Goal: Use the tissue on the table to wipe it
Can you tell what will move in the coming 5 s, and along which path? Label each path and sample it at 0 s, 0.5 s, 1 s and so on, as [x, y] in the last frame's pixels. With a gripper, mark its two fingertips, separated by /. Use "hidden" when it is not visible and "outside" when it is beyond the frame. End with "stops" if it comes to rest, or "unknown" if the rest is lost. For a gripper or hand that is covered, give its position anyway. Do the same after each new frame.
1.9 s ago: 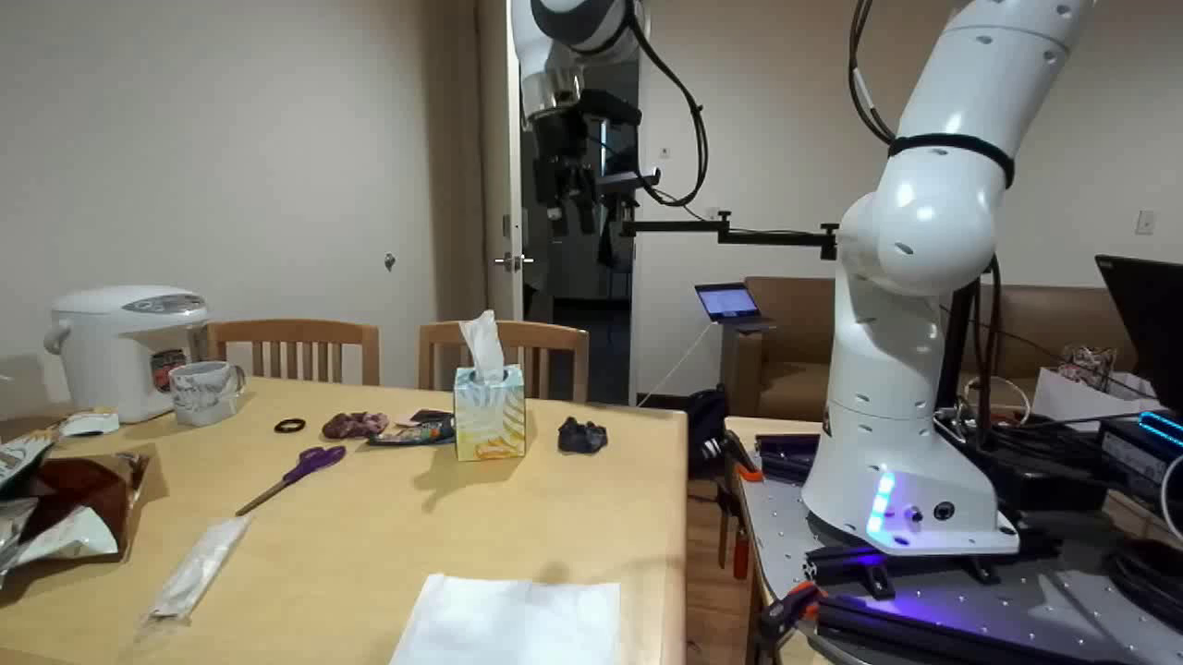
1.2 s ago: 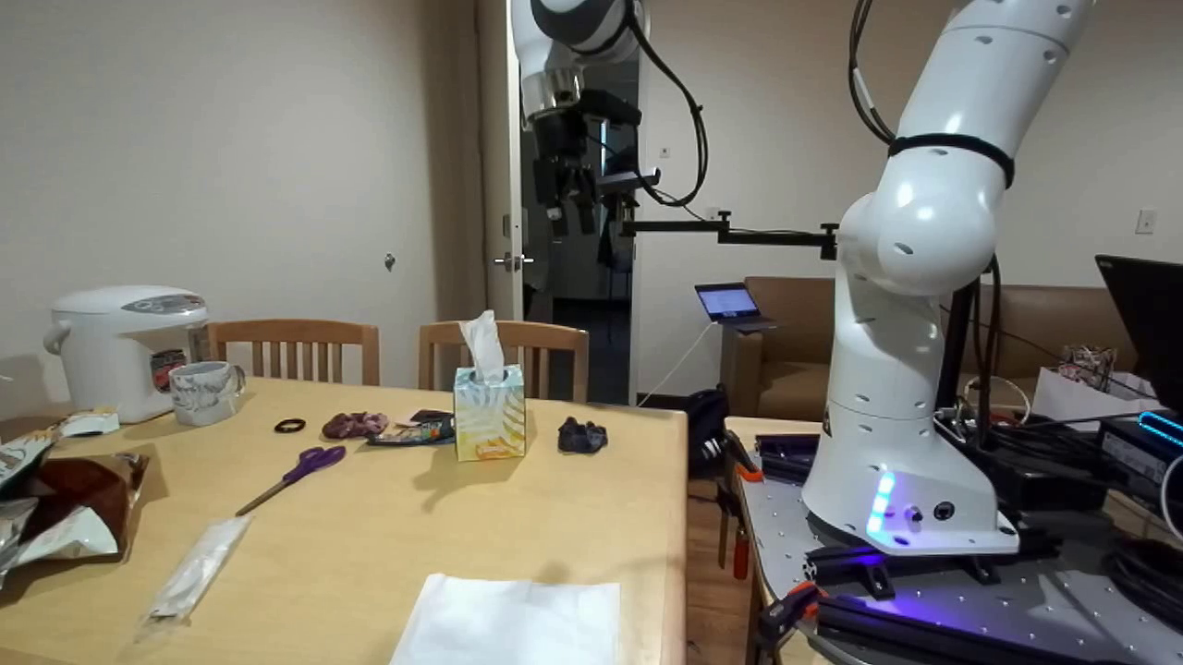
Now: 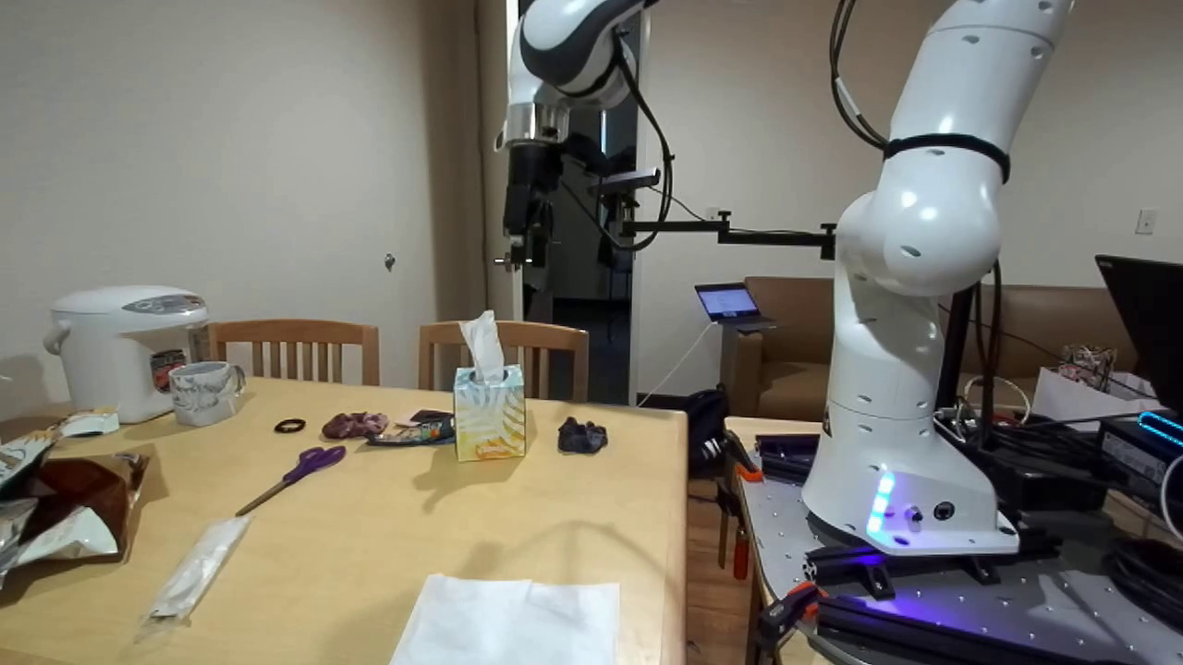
gripper: [539, 268]/[519, 266] [527, 307]/[516, 310] [498, 314]/[497, 320] [496, 320]/[502, 329] [498, 335]/[509, 344] [483, 383]/[508, 392] [443, 406]/[479, 417] [391, 444]/[426, 463] [385, 446]/[419, 466] [392, 489]/[431, 511] [405, 550]/[454, 568]

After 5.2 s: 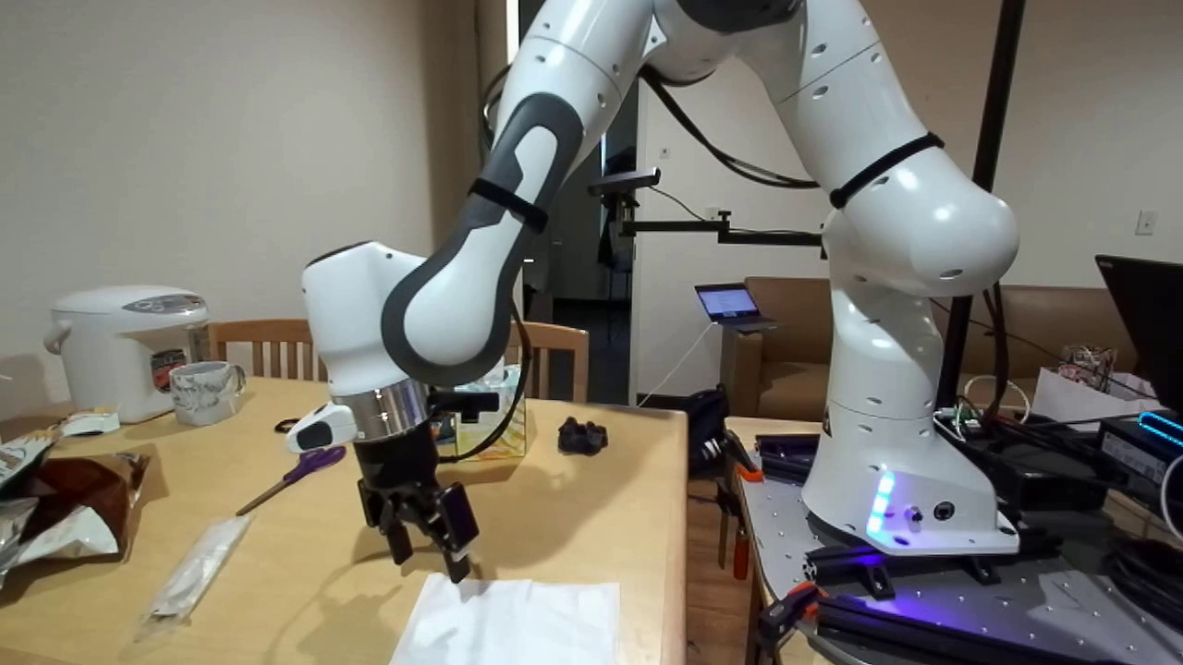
white tissue sheet: [506, 647] [506, 647] [506, 647] [498, 645] [488, 643] [478, 639] [456, 629] [441, 618] [436, 608] [440, 597] [455, 574]
gripper: [407, 559]/[459, 577] [422, 596]/[482, 613] [421, 619]/[481, 639] [415, 626]/[447, 642] [416, 623]/[420, 626] [413, 619]/[413, 620] [403, 598]/[403, 598] [404, 586]/[405, 586] [413, 574]/[413, 574] [431, 553]/[431, 553] [457, 528]/[457, 528]

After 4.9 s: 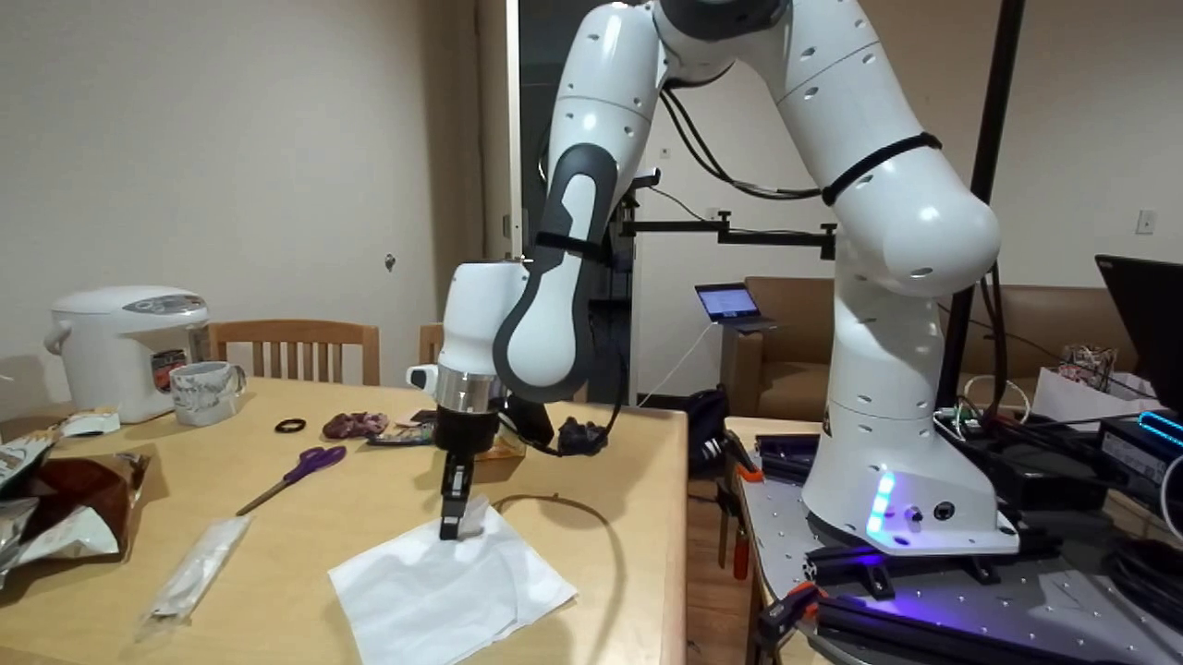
white tissue sheet: [451, 582] [465, 553] [478, 550] [490, 584] [496, 599] [493, 595] [490, 585] [507, 565] [522, 548] [517, 561] [494, 609]
gripper: [448, 536]/[448, 537] [482, 498]/[482, 499] [486, 497]/[486, 497] [505, 537]/[505, 537] [509, 537]/[509, 537] [503, 545]/[503, 546] [506, 540]/[506, 541] [531, 524]/[531, 524] [551, 505]/[551, 505] [541, 512]/[542, 513] [497, 562]/[497, 563]

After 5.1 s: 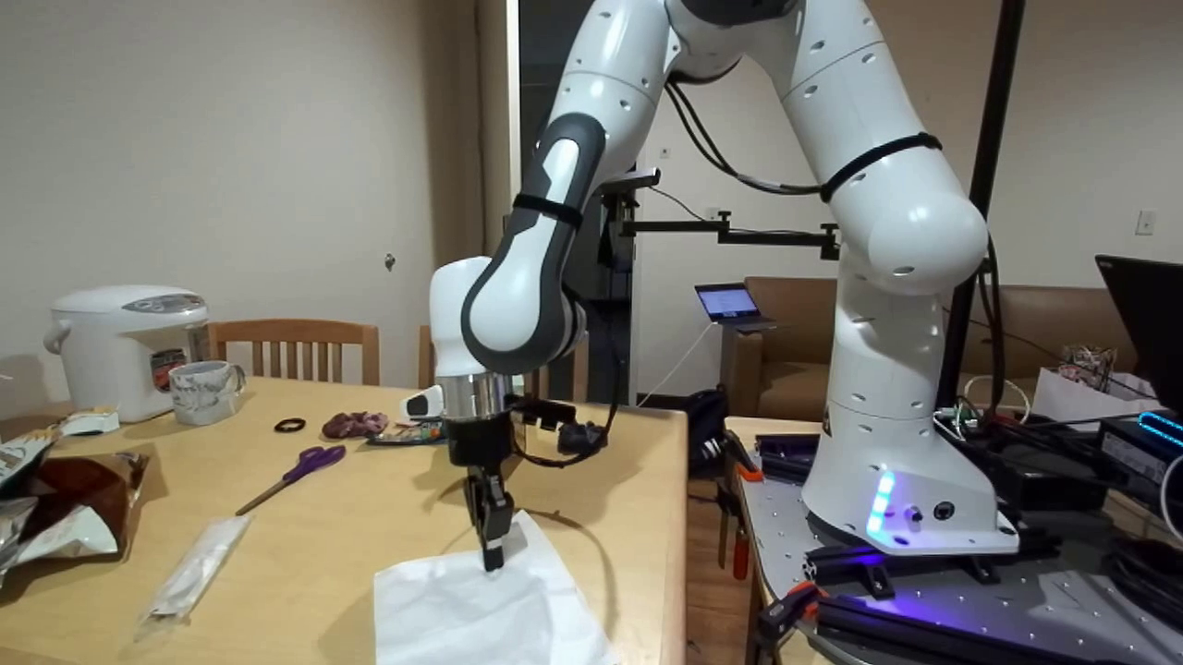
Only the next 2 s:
white tissue sheet: [490, 617] [476, 633] [471, 638] stops
gripper: [493, 567]/[494, 567] [478, 582]/[479, 583] [474, 589]/[482, 597] [466, 574]/[487, 599] [450, 536]/[477, 573]

